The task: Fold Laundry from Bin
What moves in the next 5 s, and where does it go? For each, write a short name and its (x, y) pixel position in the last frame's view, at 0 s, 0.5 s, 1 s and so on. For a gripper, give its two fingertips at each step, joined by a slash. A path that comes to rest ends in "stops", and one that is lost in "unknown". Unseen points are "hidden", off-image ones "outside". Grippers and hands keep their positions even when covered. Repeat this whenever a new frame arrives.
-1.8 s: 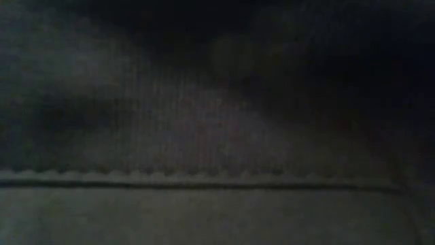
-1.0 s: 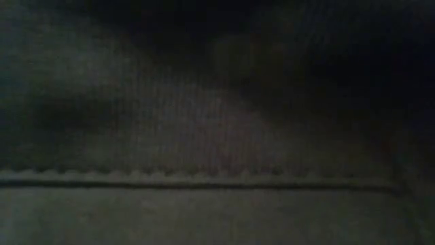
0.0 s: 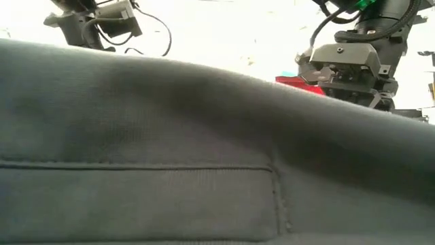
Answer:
robot's left gripper: (121, 124)/(121, 124) (119, 102)/(120, 102) (141, 91)/(146, 80) (125, 124)/(130, 111) (120, 133)/(127, 121) (121, 134)/(127, 122) (122, 133)/(128, 122) (118, 138)/(125, 127) (126, 107)/(123, 91) outside outside
robot's right gripper: (332, 153)/(341, 157) (331, 152)/(340, 156) (289, 140)/(301, 145) (286, 145)/(296, 148) (290, 154)/(302, 156) (300, 163)/(311, 165) (309, 164)/(309, 164) (330, 153)/(331, 152) (340, 117)/(346, 115) outside outside

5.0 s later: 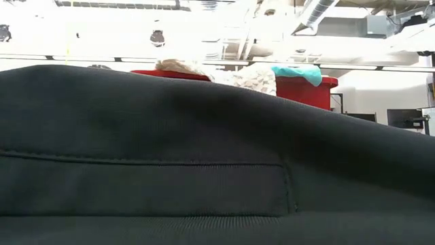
dark gray shorts: (200, 165) (200, 165) (200, 165) (200, 165) (200, 165) (201, 163) (202, 162) (205, 154) (217, 122) (196, 118) (175, 113)
robot's right gripper: outside outside outside outside outside outside outside outside outside outside (299, 25)/(299, 25)

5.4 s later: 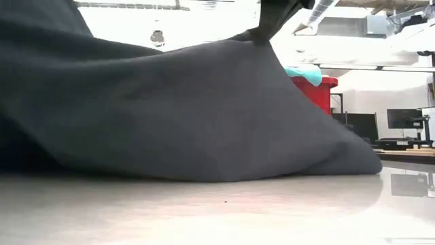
dark gray shorts: (158, 109) (139, 111) (120, 113) (105, 114) (104, 115) (98, 116) (94, 117) (94, 117) (94, 118) (103, 126) (108, 130)
white lace garment: hidden hidden hidden (240, 84) (243, 80) (249, 73) (251, 78) stops
robot's left gripper: outside outside (35, 59)/(35, 59) (28, 76)/(28, 76) (25, 81)/(27, 81) (25, 85)/(33, 83) (17, 91)/(24, 91) (16, 92)/(22, 92) (28, 91)/(39, 92) (45, 77)/(56, 74) (67, 28)/(71, 6)
robot's right gripper: (261, 46)/(261, 46) (234, 59)/(234, 59) (220, 64)/(220, 64) (213, 87)/(213, 87) (217, 84)/(224, 83) (223, 58)/(233, 59) (193, 32)/(202, 42) (117, 29)/(128, 42) (101, 31)/(110, 41) (89, 90)/(99, 97) (97, 103)/(106, 109)

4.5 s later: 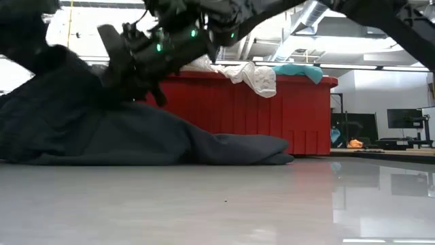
dark gray shorts: (103, 126) (108, 130) (109, 131) (111, 132) (143, 137) (190, 143) (205, 154) (204, 161) (205, 161) (207, 163) (203, 166)
robot's left gripper: (45, 77)/(56, 74) (67, 28)/(71, 6) (2, 79)/(14, 72) (37, 83)/(47, 78) (55, 150)/(59, 150) outside outside outside outside outside outside
robot's right gripper: (89, 90)/(99, 97) (97, 103)/(106, 109) (153, 73)/(160, 79) (198, 145)/(201, 144) (241, 168)/(241, 168) (355, 114)/(354, 115) (283, 33)/(279, 49) (263, 142)/(256, 142) (256, 164)/(253, 163) (278, 133)/(278, 133) (271, 105)/(273, 106)

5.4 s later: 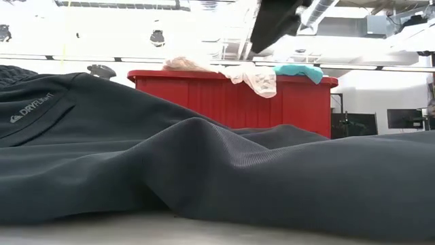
dark gray shorts: (203, 166) (203, 166) (202, 166) (197, 161) (188, 154) (199, 163) (204, 168) (205, 169) (202, 166) (198, 163) (190, 159)
robot's left gripper: outside (16, 43)/(30, 28) outside/(16, 63) (36, 54)/(37, 53) (9, 23)/(9, 23) outside outside outside outside outside outside
robot's right gripper: (254, 45)/(255, 53) (282, 57)/(282, 65) (274, 59)/(275, 67) (269, 69)/(271, 76) (268, 78)/(270, 85) (256, 77)/(259, 83) (180, 33)/(186, 45) (78, 43)/(87, 58) (5, 97)/(21, 109) (55, 143)/(67, 149) (64, 147)/(75, 153)

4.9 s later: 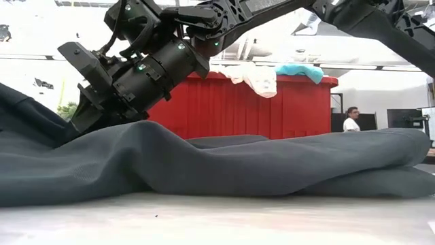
dark gray shorts: (190, 159) (190, 159) (190, 159) (203, 163) (210, 164) (208, 175) (182, 173) (148, 165) (126, 160) stops
robot's left gripper: outside outside (1, 27)/(4, 6) (7, 132)/(7, 132) (5, 164)/(5, 164) (28, 159)/(28, 159) (54, 133)/(54, 133) (29, 95)/(29, 95) outside (135, 75)/(131, 71) (120, 166)/(119, 167)
robot's right gripper: (63, 146)/(74, 152) (65, 147)/(76, 153) (65, 147)/(76, 153) (72, 154)/(83, 159) (104, 100)/(111, 108) (215, 88)/(213, 92) (355, 129)/(350, 126) (305, 178)/(304, 171) (269, 76)/(271, 77) outside outside

